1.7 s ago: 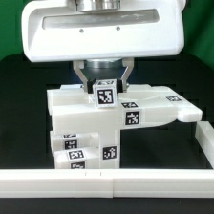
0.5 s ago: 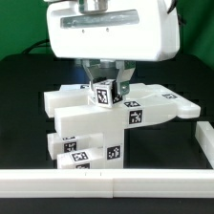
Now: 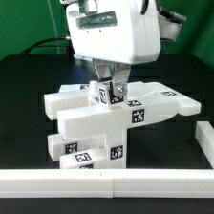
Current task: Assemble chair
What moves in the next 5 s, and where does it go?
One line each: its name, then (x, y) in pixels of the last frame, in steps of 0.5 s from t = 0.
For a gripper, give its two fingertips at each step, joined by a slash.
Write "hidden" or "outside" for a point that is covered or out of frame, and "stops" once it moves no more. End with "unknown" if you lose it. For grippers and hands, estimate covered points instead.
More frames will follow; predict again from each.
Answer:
white cube nut with tags: (111, 94) (113, 95) (115, 95) (115, 95) (115, 95) (115, 95) (115, 95) (115, 95) (114, 95) (116, 95) (118, 96)
gripper: (108, 91)/(117, 94) (114, 91)/(117, 95) (109, 89)/(120, 97) (101, 90)/(129, 95) (91, 90)/(135, 93) (93, 93)/(140, 93) (105, 93)/(126, 93) (106, 93)/(127, 94) (109, 93)/(126, 96) (114, 93)/(125, 97) (119, 93)/(125, 97)

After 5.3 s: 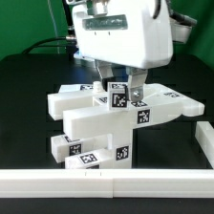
white chair assembly: (120, 122) (120, 122) (120, 122) (120, 122) (120, 122) (121, 122) (123, 122) (125, 122) stops
white cube nut with tags: (119, 96) (119, 96) (119, 96) (119, 96) (118, 96) (117, 96) (120, 96) (122, 96) (124, 96) stops
gripper: (111, 91)/(131, 99) (102, 93)/(139, 98) (95, 95)/(143, 97) (103, 96)/(131, 96) (107, 96)/(129, 96) (108, 95)/(128, 97) (114, 95)/(127, 98) (118, 94)/(127, 99) (122, 93)/(130, 100) (114, 91)/(141, 100) (104, 91)/(148, 97)

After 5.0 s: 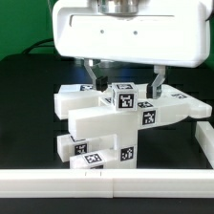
white chair assembly: (126, 122) (126, 122) (127, 122) (127, 123) (129, 123) (131, 123) (134, 123) (143, 124) stops
white cube nut with tags: (125, 97) (125, 97) (127, 97) (125, 97) (127, 97) (128, 97) (129, 97) (137, 98) stops
gripper: (104, 91)/(148, 97) (103, 95)/(151, 95) (115, 96)/(137, 95) (115, 95)/(136, 96) (117, 95)/(136, 98) (124, 94)/(137, 99) (130, 94)/(137, 100) (139, 94)/(139, 101) (139, 86)/(146, 99) (153, 63)/(172, 69) (154, 64)/(173, 71)

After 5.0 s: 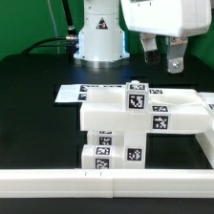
gripper: (154, 64)/(173, 71) (154, 64)/(172, 71) (166, 48)/(186, 50) (157, 51)/(192, 52) (146, 56)/(188, 54) (146, 65)/(185, 64) (141, 69)/(178, 68) (139, 83)/(173, 82) (139, 85)/(173, 83) (141, 88)/(170, 84) (147, 95)/(173, 91)

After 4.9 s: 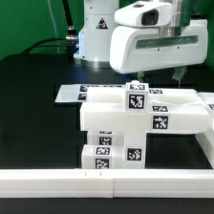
white cube nut with tags: hidden hidden hidden hidden hidden hidden hidden (152, 72) (149, 70) (142, 68) (136, 66)
gripper: (146, 94)/(172, 90) (148, 97)/(174, 93) (148, 104)/(173, 99) (147, 109)/(171, 105) (143, 115)/(167, 110) (149, 113)/(160, 111) (148, 112)/(158, 110) (147, 86)/(158, 84) (144, 71)/(156, 69) (126, 72)/(140, 70) (126, 74)/(140, 72)

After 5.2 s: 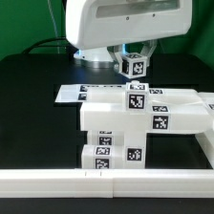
white cube nut with tags: (134, 66) (134, 66) (136, 70) (137, 74) (136, 76) stops
gripper: (124, 71)/(138, 68) (124, 71)/(139, 68) (126, 76)/(141, 73) (127, 81)/(141, 78) (126, 83)/(141, 80) (125, 83)/(139, 80) (125, 83)/(139, 80) (125, 83)/(140, 80) (125, 82)/(142, 81) (125, 80)/(143, 82) (128, 80)/(144, 83)

